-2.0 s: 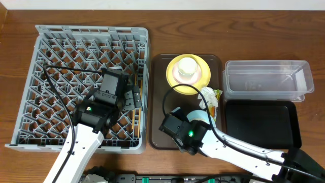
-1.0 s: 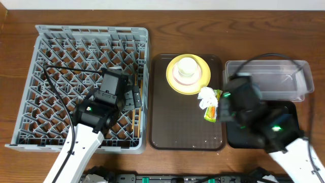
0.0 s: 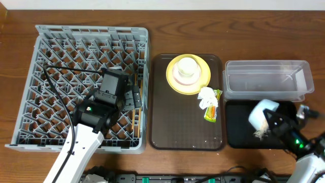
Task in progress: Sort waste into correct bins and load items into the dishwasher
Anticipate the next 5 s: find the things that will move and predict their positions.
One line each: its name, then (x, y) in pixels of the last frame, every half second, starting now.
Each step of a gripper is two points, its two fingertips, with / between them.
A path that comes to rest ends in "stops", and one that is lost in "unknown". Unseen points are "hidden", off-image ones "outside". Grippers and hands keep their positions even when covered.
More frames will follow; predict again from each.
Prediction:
light blue bowl: (264, 114) (266, 114) (268, 112) (266, 113) (263, 111) (259, 97) (252, 81) (263, 53) (265, 41) (227, 76) (190, 107)
robot's right gripper: (265, 110)/(265, 110) (270, 112)/(270, 112) (275, 110)/(275, 110) (276, 109)/(276, 109) (274, 108)/(274, 108) (265, 91)/(265, 91) (250, 90)/(250, 90) (267, 49)/(267, 49) (268, 34)/(268, 34) (208, 78)/(208, 78) (175, 122)/(175, 122)

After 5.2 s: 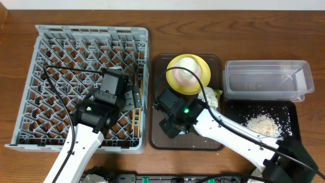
robot's right gripper: (170, 127)/(170, 127) (169, 126)/(178, 119) (198, 108)/(212, 101) (196, 108)/(212, 99) (203, 101)/(219, 93) (200, 100)/(217, 91) (200, 104)/(215, 95) (206, 103)/(210, 100) (199, 106)/(199, 106) (207, 88)/(207, 88) (262, 74)/(262, 74)

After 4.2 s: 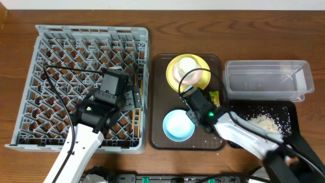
yellow-green snack wrapper: (216, 108) (216, 108) (216, 108) (216, 108) hidden hidden hidden hidden hidden hidden (212, 100)
robot's right gripper: (198, 106)/(198, 106) (236, 73)/(236, 73) (256, 74)/(261, 76) (252, 76)/(266, 82) (217, 95)/(223, 95) (202, 115)/(219, 111) (206, 111)/(224, 109) (209, 110)/(225, 109) (207, 113)/(220, 112) (210, 113)/(215, 113) (200, 95)/(200, 95)

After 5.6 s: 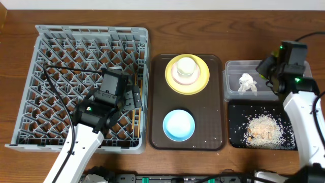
yellow-green snack wrapper: (270, 65) (268, 73) (265, 82) hidden (265, 85) stops
robot's left gripper: (109, 93)/(134, 91) (109, 93)/(134, 91) (109, 93)/(134, 91) (109, 93)/(134, 91) (109, 93)/(134, 91) (109, 93)/(134, 91) (109, 93)/(134, 91) (110, 94)/(136, 91) (113, 96)/(138, 94) (121, 96)/(141, 95) (162, 116)/(176, 118)
robot's right gripper: (269, 65)/(269, 65) (266, 66)/(281, 80) (264, 73)/(278, 83) (233, 90)/(247, 91) (262, 100)/(280, 110) (260, 100)/(285, 116) stops

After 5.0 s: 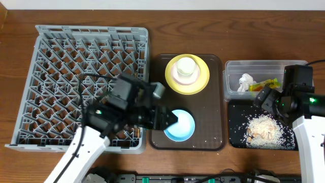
robot's left gripper: (162, 116)/(176, 118) (184, 133)/(195, 138) (184, 131)/(193, 136) (185, 131)/(192, 134) (187, 131)/(188, 131) (187, 98)/(188, 98) (155, 105)/(174, 108) (66, 118)/(93, 109) (42, 133)/(71, 118) stops
robot's right gripper: (260, 100)/(285, 116) (260, 100)/(285, 116) (260, 100)/(285, 116) (260, 100)/(285, 116) (260, 100)/(285, 116) (260, 100)/(285, 116) (260, 100)/(285, 116) (260, 100)/(285, 116) (229, 101)/(245, 105) (175, 137)/(187, 124) (169, 148)/(176, 138)

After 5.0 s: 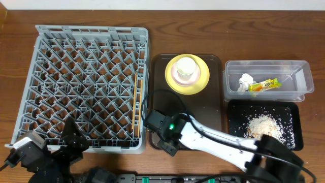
light blue bowl: (183, 130) (177, 117) (147, 91) (112, 87) (109, 102) (105, 118) (114, 128) (121, 130) stops
robot's right gripper: (169, 148)/(176, 138) (180, 144)/(180, 144) (145, 85)/(145, 85) (94, 110)/(94, 110) (87, 136)/(87, 136) (101, 123)/(102, 123) (112, 103)/(119, 105) (122, 71)/(124, 75) (142, 27)/(156, 37) (170, 49)/(189, 45) (176, 73)/(181, 71)

